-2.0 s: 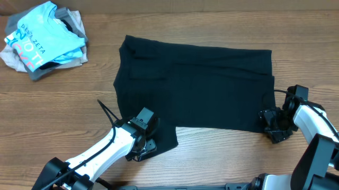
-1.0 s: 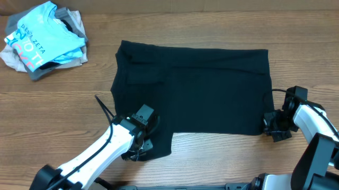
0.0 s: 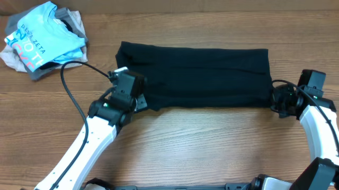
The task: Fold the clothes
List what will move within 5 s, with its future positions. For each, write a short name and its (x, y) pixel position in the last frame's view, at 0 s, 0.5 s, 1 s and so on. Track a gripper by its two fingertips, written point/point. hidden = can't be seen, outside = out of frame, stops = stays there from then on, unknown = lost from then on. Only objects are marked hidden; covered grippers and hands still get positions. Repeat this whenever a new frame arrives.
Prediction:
robot's left gripper: (133, 94)/(133, 94) (136, 81)/(136, 81) (129, 74)/(130, 74) (126, 67)/(128, 67) (123, 68)/(132, 65) (129, 72)/(142, 69) (139, 80)/(153, 77) (153, 91)/(165, 85) (155, 93)/(165, 86) (158, 88)/(164, 84) (161, 78)/(161, 78)
robot's right gripper: (270, 98)/(270, 99) (259, 83)/(259, 83) (264, 76)/(264, 76) (262, 72)/(262, 72) (256, 59)/(266, 78) (274, 51)/(289, 68) (258, 56)/(273, 69) (251, 55)/(266, 68) (250, 55)/(266, 69) (252, 56)/(268, 70) (252, 57)/(268, 71)

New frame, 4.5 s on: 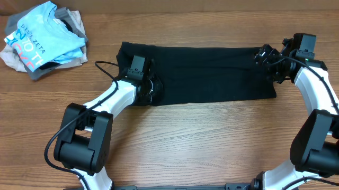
black t-shirt: (194, 74) (194, 74) (194, 73) (194, 73) (193, 73) (193, 73) (193, 73) (189, 75) (185, 79) (173, 83) (171, 84)
robot's left gripper: (158, 88)/(164, 84) (161, 78)/(161, 78) (158, 58)/(158, 58) (142, 56)/(159, 49) (143, 73)/(153, 70) (134, 86)/(138, 85) (135, 82)/(138, 81) (127, 87)/(129, 86) (121, 93)/(121, 93) (97, 98)/(97, 98) (75, 94)/(94, 80)
robot's right gripper: (252, 56)/(268, 70) (252, 57)/(268, 71) (252, 57)/(268, 71) (252, 57)/(268, 71) (257, 65)/(259, 66) (251, 84)/(251, 85) (251, 85)/(251, 85) (252, 92)/(252, 92) (251, 97)/(251, 97) (247, 101)/(247, 101) (254, 71)/(267, 81)

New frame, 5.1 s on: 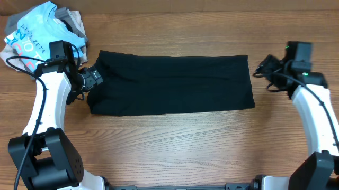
black t-shirt: (171, 84) (171, 84) (171, 84) (171, 84) (171, 84) (189, 84) (194, 84) (188, 84) (182, 83) stops
robot's left gripper: (76, 94)/(98, 79) (82, 98)/(103, 82) stops
robot's right gripper: (259, 66)/(273, 76) (260, 69)/(273, 80) (244, 71)/(255, 80) (232, 76)/(244, 81) (235, 82)/(235, 82) (255, 84)/(255, 84) (259, 78)/(259, 78) (241, 80)/(241, 80) (229, 80)/(229, 80) (208, 81)/(228, 83) (213, 68)/(237, 72)

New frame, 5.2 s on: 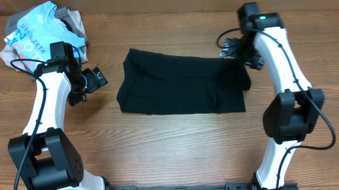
robot's right gripper: (225, 60)/(250, 67) (242, 66)/(263, 77) (232, 80)/(242, 87) (234, 76)/(239, 80) (213, 66)/(217, 69) (205, 57)/(218, 65) (225, 64)/(229, 67) (211, 79)/(214, 80) (192, 84)/(193, 84) (228, 73)/(228, 73) (216, 80)/(216, 80)

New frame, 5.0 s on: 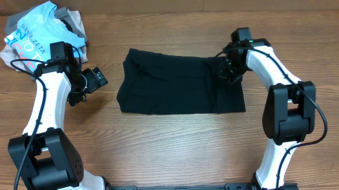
robot's right gripper: (216, 80)/(216, 80) (198, 84)/(198, 84) (236, 73)/(238, 74) (246, 65)/(269, 74) (277, 66)/(296, 79) (262, 69)/(279, 79) (249, 73)/(262, 82) (231, 75)/(244, 83) (229, 82)/(234, 85) (231, 85)/(232, 85) (244, 78)/(244, 78)

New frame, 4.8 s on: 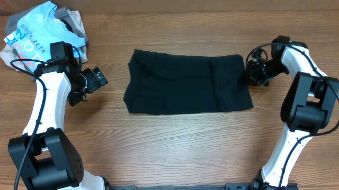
black t-shirt: (187, 83) (185, 83) (182, 83) (176, 83) (173, 83) (171, 83) (170, 83) (170, 84) (169, 84) (168, 85) (167, 85)
robot's right gripper: (238, 82)/(238, 82) (234, 72)/(234, 72) (214, 76)/(214, 76) (201, 80)/(201, 80) (189, 79)/(196, 80) (180, 80)/(193, 81) (202, 56)/(204, 57) (193, 62)/(194, 62) (180, 67)/(180, 67) (186, 60)/(187, 60) (191, 74)/(193, 75)

